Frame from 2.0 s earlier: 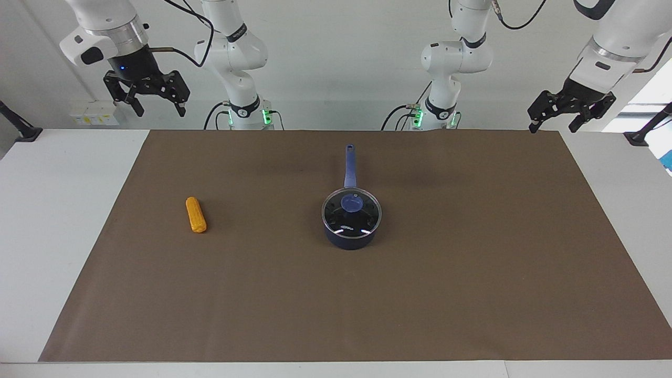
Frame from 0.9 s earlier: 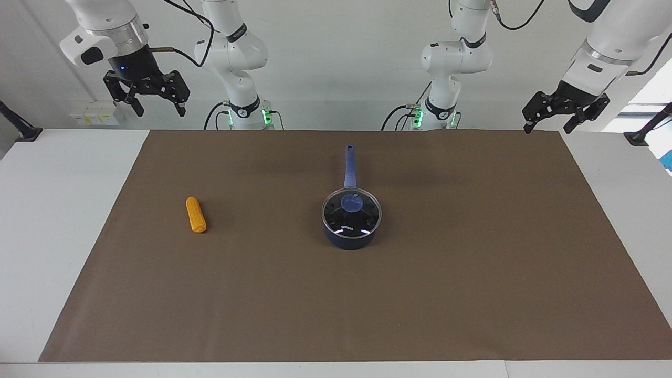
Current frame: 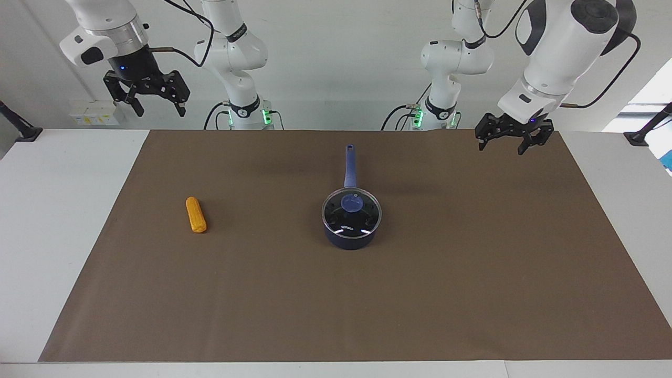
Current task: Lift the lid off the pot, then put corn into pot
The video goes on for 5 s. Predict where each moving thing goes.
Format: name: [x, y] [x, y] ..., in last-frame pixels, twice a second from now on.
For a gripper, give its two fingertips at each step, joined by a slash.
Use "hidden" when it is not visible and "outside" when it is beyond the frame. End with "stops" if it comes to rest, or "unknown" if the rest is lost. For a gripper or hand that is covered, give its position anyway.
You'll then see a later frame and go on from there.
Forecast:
glass lid with blue knob: [352, 212] [352, 212] [352, 212] [352, 212] [352, 212] [352, 212] [351, 212] [351, 211] [360, 205] [407, 203] [460, 198]
robot's left gripper: [483, 148]/[520, 152] [449, 160]/[484, 167] [406, 179]/[440, 187] [361, 191]/[392, 195] [339, 195]/[370, 197] [338, 202]/[368, 204] [341, 204]/[362, 205] [341, 203]/[362, 205] [348, 195]/[370, 196] [397, 191]/[420, 192] [451, 187]/[475, 191]
robot's right gripper: [142, 113]/[181, 114] [142, 113]/[181, 114] [142, 113]/[181, 114] [142, 113]/[181, 114] [142, 113]/[181, 114] [142, 113]/[181, 114] [142, 113]/[181, 114] [144, 114]/[183, 115] [156, 145]/[192, 145] [164, 195]/[197, 189] [172, 229]/[199, 215]

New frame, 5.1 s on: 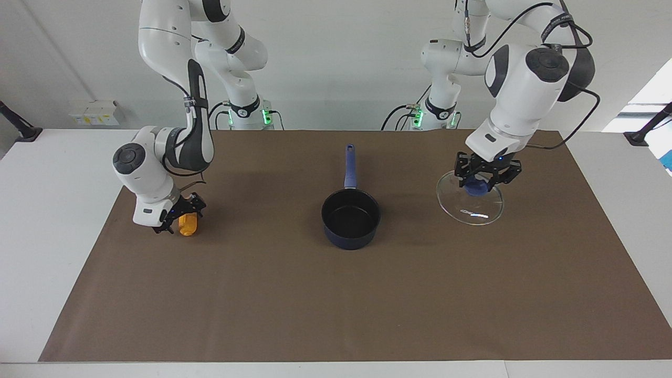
glass lid with blue knob: [470, 196] [516, 187] [537, 177] [528, 180] [513, 194] [508, 202] stops
yellow corn cob: [189, 218] [183, 219] [184, 220] [187, 213] [214, 196] [275, 195] [322, 206] [345, 219] [351, 220] [352, 222] [357, 221]
robot's left gripper: [463, 185]/[487, 189] [512, 174]/[536, 180] [538, 163]/[561, 170] [527, 169]/[548, 175] [508, 186]/[527, 192] [505, 191]/[533, 199] [519, 198]/[551, 204] [516, 200]/[547, 200] [519, 179]/[551, 177] [527, 155]/[560, 153] [532, 139]/[566, 139]
robot's right gripper: [172, 231]/[199, 216] [173, 230]/[200, 216] [182, 227]/[193, 221] [181, 222]/[193, 217] [204, 194]/[218, 191] [274, 195]/[289, 194] [329, 209]/[342, 210] [342, 224]/[355, 224] [345, 221]/[358, 221] stops

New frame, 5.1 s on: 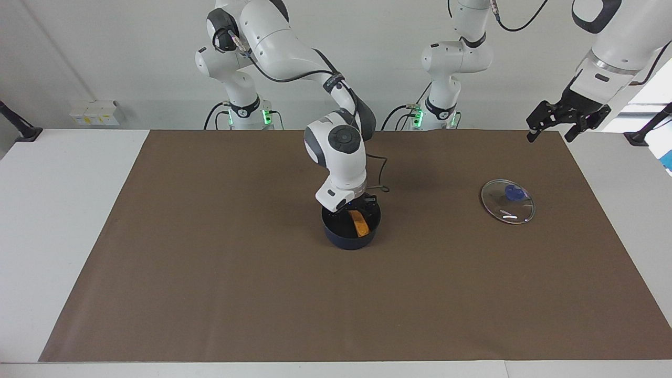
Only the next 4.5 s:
robot's right gripper: [339, 220]/[363, 220] [317, 199]/[349, 199] [244, 176]/[280, 177] [194, 136]/[232, 139] [144, 98]/[183, 101] [151, 118]/[190, 118] [153, 123]/[192, 123] [144, 126]/[183, 127] stops

